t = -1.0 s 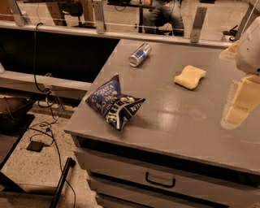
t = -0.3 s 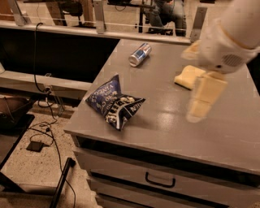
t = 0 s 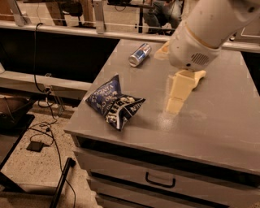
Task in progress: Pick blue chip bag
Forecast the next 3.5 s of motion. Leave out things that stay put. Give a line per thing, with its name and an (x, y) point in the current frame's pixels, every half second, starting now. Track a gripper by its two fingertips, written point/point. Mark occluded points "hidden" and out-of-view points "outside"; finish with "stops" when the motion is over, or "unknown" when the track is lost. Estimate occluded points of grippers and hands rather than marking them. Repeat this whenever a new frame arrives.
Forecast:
blue chip bag: (113, 102) (113, 102) (113, 102) (109, 99) (109, 97) (110, 95) (115, 86) (120, 78)
robot gripper with yellow fingers: (168, 117)/(155, 56) (139, 120)/(125, 65) (128, 127)/(117, 75) (121, 125)/(117, 91) (120, 120)/(119, 98) (120, 113)/(121, 100) (125, 104)/(126, 93) (130, 97)/(131, 87)

